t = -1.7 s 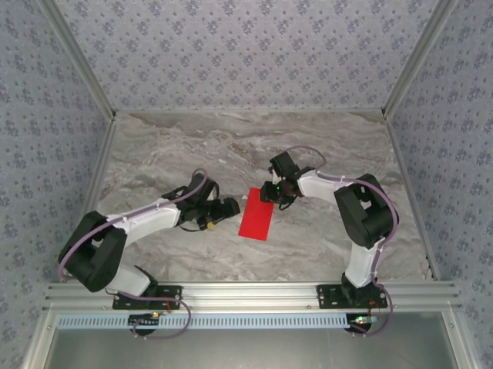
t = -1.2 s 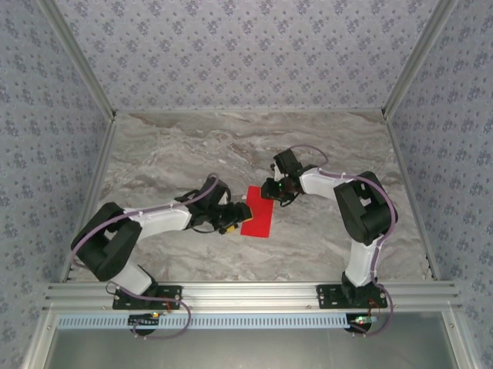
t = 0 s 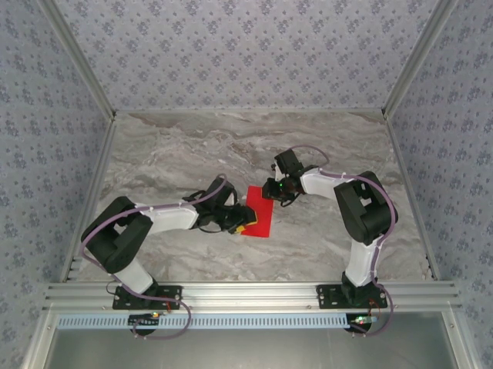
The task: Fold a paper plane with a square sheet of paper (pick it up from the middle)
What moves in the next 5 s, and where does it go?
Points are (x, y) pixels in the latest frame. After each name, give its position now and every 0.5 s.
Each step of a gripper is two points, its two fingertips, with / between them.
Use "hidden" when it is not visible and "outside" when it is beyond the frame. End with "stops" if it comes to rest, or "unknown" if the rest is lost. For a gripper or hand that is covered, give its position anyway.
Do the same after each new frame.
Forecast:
robot's left gripper: (248, 227)/(256, 222) (259, 217)/(267, 211) (258, 219)/(265, 214) (262, 216)/(268, 211) (262, 216)/(267, 211) stops
robot's right gripper: (264, 196)/(269, 197) (263, 196)/(268, 197) (263, 196)/(268, 197) (263, 196)/(268, 197) (272, 192)/(279, 195) (269, 211)/(276, 215) (268, 214)/(272, 216) stops

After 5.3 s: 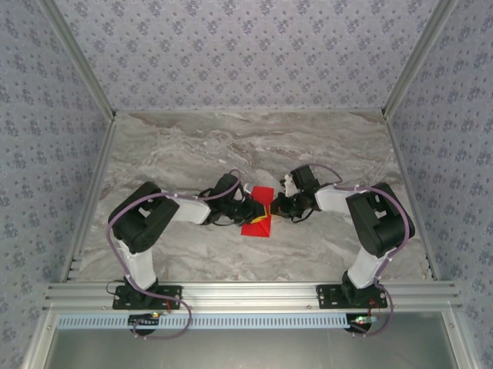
robot's left gripper: (264, 217)/(267, 215) (264, 218)/(266, 216) (264, 218)/(266, 216) (264, 218)/(266, 217) (263, 220)/(265, 218) (263, 220)/(265, 219) (262, 220)/(264, 219) (262, 220)/(264, 219) (260, 214)/(262, 213) (255, 216)/(257, 215) (255, 216)/(255, 216)

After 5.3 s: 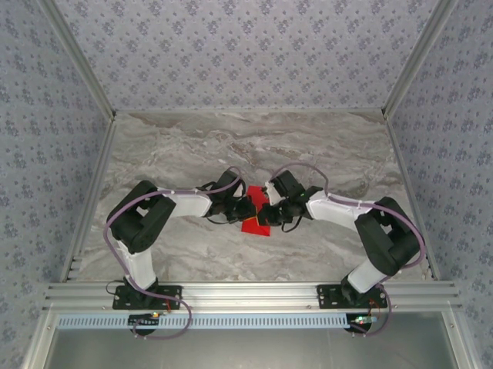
robot's left gripper: (255, 216)/(255, 216) (255, 216)/(255, 216) (254, 216)/(255, 216) (254, 216)/(255, 216) (255, 216)/(255, 216) (256, 216)/(256, 216) (261, 220)/(261, 220) (255, 217)/(255, 216) (238, 202)/(238, 202) (253, 209)/(254, 209) (252, 214)/(252, 214)
robot's right gripper: (259, 222)/(259, 222) (261, 228)/(261, 228) (262, 228)/(262, 228) (274, 237)/(274, 237) (265, 226)/(265, 226) (267, 230)/(267, 230) (267, 229)/(267, 229) (267, 230)/(267, 230) (267, 229)/(267, 229) (262, 223)/(262, 223) (263, 227)/(263, 227)

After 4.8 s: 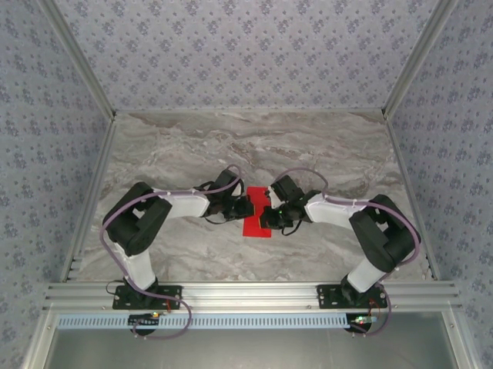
red paper sheet: (259, 212) (259, 212) (259, 212) (259, 212) (259, 211) (259, 210) (258, 209) (242, 187) (205, 175) (226, 186) (240, 191)
robot's left gripper: (253, 214)/(253, 213) (251, 214)/(252, 214) (251, 214)/(256, 212) (240, 211)/(256, 204) (244, 215)/(259, 206) (254, 215)/(260, 210) (258, 211)/(259, 210) (243, 186)/(244, 186) (215, 179)/(216, 179) (235, 196)/(235, 196) (247, 199)/(261, 206)
robot's right gripper: (261, 226)/(261, 226) (266, 231)/(266, 231) (279, 226)/(280, 226) (270, 208)/(279, 211) (269, 209)/(270, 210) (273, 207)/(273, 208) (272, 202)/(279, 204) (291, 186)/(311, 192) (302, 186)/(325, 194) (308, 190)/(331, 199) (309, 191)/(332, 201)

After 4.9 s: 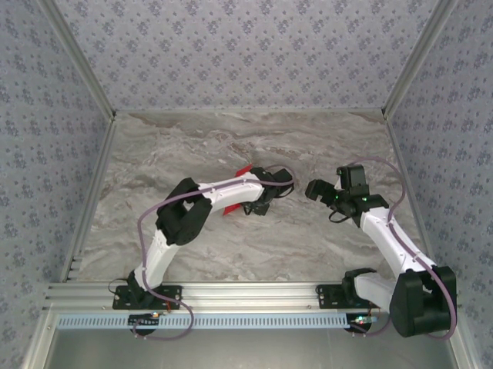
red paper sheet: (240, 191) (242, 194) (242, 193) (243, 199) (249, 206) (257, 208) stops
robot's left gripper: (243, 201)/(253, 206) (228, 183)/(253, 182) (178, 201)/(203, 189) (176, 204)/(199, 191) (184, 203)/(206, 189) (229, 204)/(241, 199) (246, 207)/(255, 203) (247, 208)/(254, 205) (248, 210)/(254, 207) (249, 199)/(254, 198) (246, 200)/(250, 199)
robot's right gripper: (310, 191)/(333, 201) (293, 195)/(310, 201) (239, 190)/(243, 189) (232, 200)/(235, 199) (242, 216)/(246, 214) (263, 206)/(276, 207) (272, 219)/(282, 223) (274, 221)/(275, 221) (266, 216)/(266, 216) (257, 213)/(257, 213) (255, 213)/(256, 213)

